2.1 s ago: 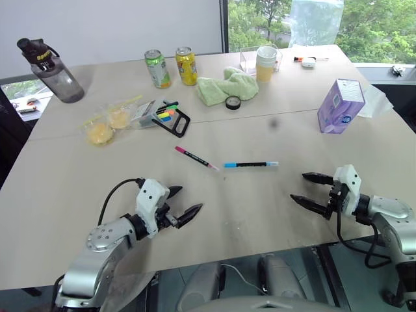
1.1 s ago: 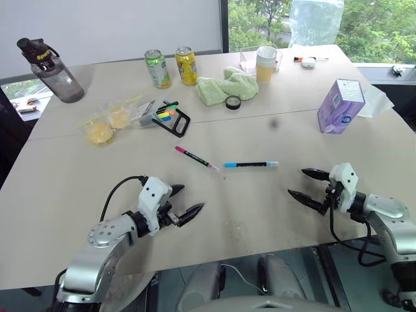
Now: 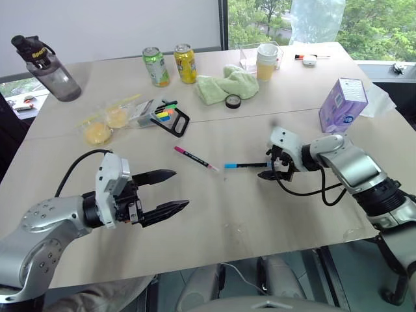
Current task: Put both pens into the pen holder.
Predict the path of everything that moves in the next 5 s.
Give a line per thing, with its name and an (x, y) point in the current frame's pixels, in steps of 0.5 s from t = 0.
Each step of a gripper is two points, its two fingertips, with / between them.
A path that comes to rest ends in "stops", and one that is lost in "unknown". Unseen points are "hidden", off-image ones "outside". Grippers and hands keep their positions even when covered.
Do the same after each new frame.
black pen with blue cap: (251, 164) (254, 164) (243, 153) (232, 148) (217, 119) (202, 97) (186, 107) (177, 110) (168, 113) hidden hidden
left gripper: (177, 172)/(190, 201) (179, 166)/(192, 194) (213, 136)/(229, 141) (224, 132)/(229, 133) (215, 106)/(219, 108) (206, 87)/(209, 90) (199, 96)/(202, 99) (189, 99)/(192, 102) (172, 93)/(185, 108) (153, 76)/(180, 108) (150, 76)/(179, 103)
right gripper: (266, 153)/(257, 175) (261, 164)/(259, 168) (253, 158)/(250, 162) (240, 154)/(238, 158) (262, 143)/(254, 153) (282, 133)/(270, 150) (287, 132)/(275, 150) stops

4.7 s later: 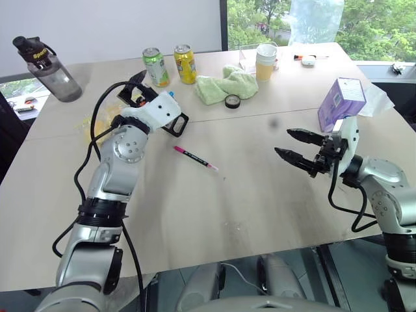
black pen with pink cap: (197, 159) (197, 159) (195, 159) (192, 160) (191, 160) (192, 157) (198, 145) (204, 134) (209, 125) (194, 118) (180, 112)
left gripper: (146, 70)/(176, 104) (152, 80)/(181, 102) (155, 99)/(181, 118) (141, 139)/(162, 163) (117, 167)/(137, 191) (125, 156)/(144, 178) (165, 140)/(177, 154) (204, 125)/(211, 129) (222, 116)/(226, 117) (206, 109)/(210, 110) (192, 99)/(195, 103)
right gripper: (287, 130)/(274, 148) (286, 132)/(273, 149) (262, 140)/(250, 161) (222, 157)/(212, 178) (212, 165)/(205, 175) (212, 164)/(208, 169) (220, 159)/(215, 164) (228, 155)/(222, 160) (257, 149)/(249, 156) (285, 143)/(276, 153) (292, 139)/(284, 150)

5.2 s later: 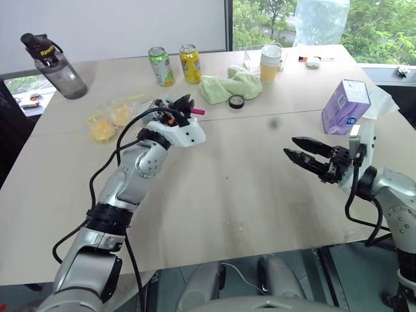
clear pen holder with black handle: (161, 115) (161, 116) (161, 116) (160, 117) (158, 118) (156, 118) stops
left gripper: (190, 94)/(194, 100) (184, 89)/(188, 95) (183, 89)/(187, 95) (186, 91)/(190, 96) (183, 93)/(187, 100) (177, 91)/(188, 108) (171, 92)/(188, 110) (165, 93)/(188, 111) (164, 93)/(190, 115) (163, 92)/(183, 115) (166, 91)/(183, 114)

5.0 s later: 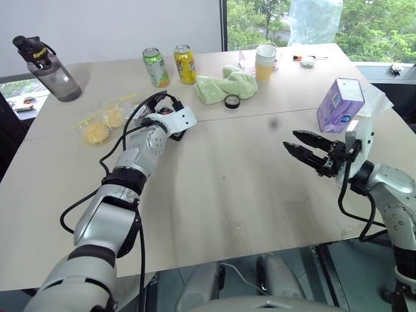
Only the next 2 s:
left gripper: (166, 91)/(183, 114) (177, 92)/(193, 116) (165, 82)/(189, 107) (159, 87)/(184, 110) (158, 87)/(185, 109)

